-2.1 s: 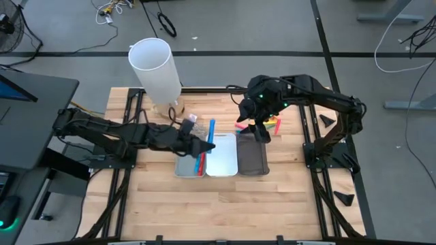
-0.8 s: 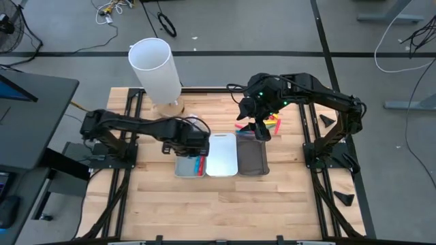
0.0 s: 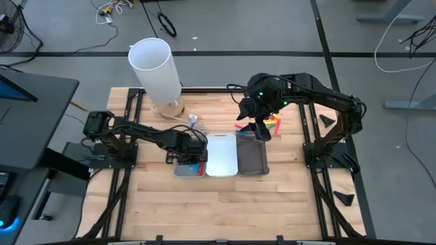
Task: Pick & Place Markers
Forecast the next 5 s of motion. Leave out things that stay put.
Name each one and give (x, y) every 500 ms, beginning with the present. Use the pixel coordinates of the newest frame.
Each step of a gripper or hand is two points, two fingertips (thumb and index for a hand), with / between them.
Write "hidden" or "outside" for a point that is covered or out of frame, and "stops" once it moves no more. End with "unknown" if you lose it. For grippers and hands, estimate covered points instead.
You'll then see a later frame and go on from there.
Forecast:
robot's left gripper: (190, 164)/(193, 164) (188, 164)/(192, 164) (188, 165)/(195, 165) (192, 159)/(199, 160) (202, 146)/(206, 151) (205, 136)/(206, 144) (191, 133)/(191, 140) stops
robot's right gripper: (240, 131)/(238, 120) (240, 131)/(237, 120) (239, 131)/(236, 120) (239, 131)/(236, 120) (238, 130)/(236, 119) (231, 133)/(230, 122) (220, 134)/(218, 123) (225, 130)/(224, 120) (240, 111)/(239, 101) (253, 88)/(254, 78) (262, 78)/(265, 70)

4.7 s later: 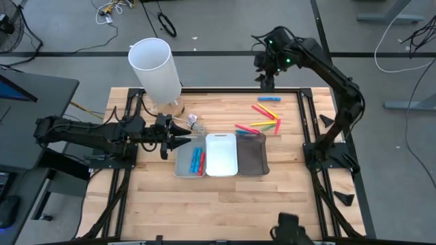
blue marker: (269, 99) (269, 99) (269, 99) (269, 99) (269, 99) (269, 101) (268, 100) (267, 95) (266, 83) (264, 71) (238, 75)
human hand: outside outside (324, 220)/(335, 214) (315, 219)/(330, 216) (303, 217)/(324, 218) (298, 215)/(319, 218) (297, 216)/(319, 220) (309, 224)/(325, 226) outside outside outside
robot's right gripper: (256, 80)/(257, 71) (267, 77)/(269, 69) (272, 87)/(272, 80) (277, 98)/(277, 91) (274, 103)/(274, 96) (273, 105)/(272, 99) (271, 102)/(271, 101) (270, 98)/(270, 97) (269, 87)/(270, 86) (264, 76)/(265, 74) (236, 79)/(237, 77)

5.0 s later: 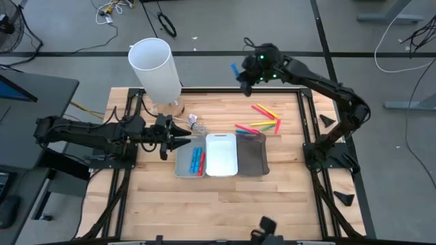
blue marker: (238, 75) (219, 93) (205, 116) (202, 134) (202, 134) (202, 134) (203, 133) (203, 132) (198, 136) (190, 142) (188, 149)
robot's left gripper: (191, 134)/(191, 140) (191, 134)/(191, 140) (191, 134)/(191, 140) (191, 134)/(191, 140) (193, 133)/(192, 140) (202, 140)/(201, 148) (209, 141)/(208, 149) (208, 143)/(208, 146) (205, 147)/(206, 149) (192, 153)/(194, 153) (182, 160)/(184, 159)
robot's right gripper: (236, 79)/(237, 77) (218, 99)/(219, 97) (204, 122)/(204, 120) (201, 139)/(201, 137) (201, 140)/(201, 137) (201, 140)/(201, 138) (201, 141)/(201, 138) (201, 142)/(201, 138) (218, 142)/(218, 135) (230, 137)/(229, 129) (232, 137)/(231, 130)

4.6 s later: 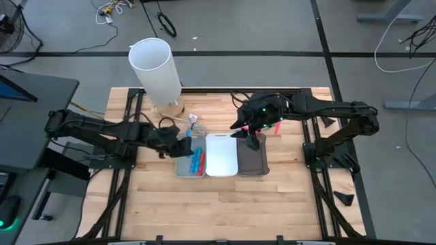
blue marker: (188, 144) (189, 150) (189, 157) (189, 161) stops
robot's left gripper: (189, 154)/(192, 153) (182, 162)/(185, 161) (183, 167)/(186, 167) (184, 169)/(187, 169) (183, 169)/(191, 169) (186, 163)/(194, 164) (199, 154)/(202, 159) (203, 141)/(201, 149) (201, 128)/(200, 137) (201, 132)/(199, 141) (193, 140)/(191, 149)

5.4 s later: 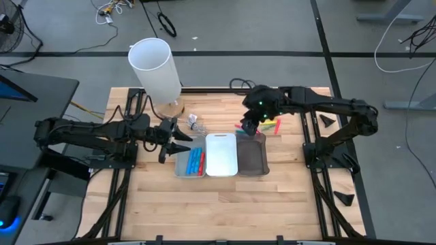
human hand: outside outside outside outside outside outside (304, 232)/(314, 243) (306, 233)/(315, 243) (308, 233)/(316, 244) (313, 236)/(319, 244) (311, 237)/(321, 242)
robot's right gripper: (241, 121)/(244, 116) (255, 104)/(259, 99) (265, 95)/(268, 91) (265, 92)/(268, 88) (264, 103)/(267, 99) (268, 111)/(271, 107) (267, 113)/(270, 110) (268, 112)/(269, 112) (273, 104)/(273, 104) (272, 97)/(272, 97) (270, 97)/(270, 95)

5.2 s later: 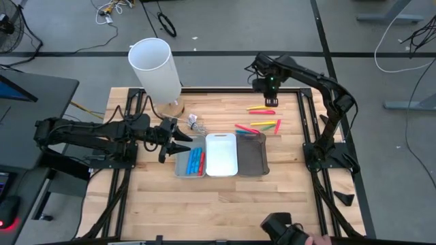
yellow marker: (259, 108) (259, 108) (259, 108) (260, 107) (260, 106) (260, 108) (265, 104) (270, 99) (267, 105) hidden hidden
human hand: (310, 238)/(326, 236) (299, 235)/(316, 232) (280, 229)/(300, 227) (274, 226)/(296, 225) (273, 225)/(296, 226) (278, 229)/(300, 230) (294, 240)/(310, 240) outside outside outside outside
robot's right gripper: (267, 98)/(266, 94) (263, 103)/(262, 96) (260, 109)/(258, 104) (258, 110)/(257, 104) (258, 109)/(258, 108) (259, 109)/(259, 109) (264, 105)/(264, 105) (269, 100)/(269, 100) (263, 107)/(263, 106) (250, 125)/(250, 124) (242, 146)/(242, 146)

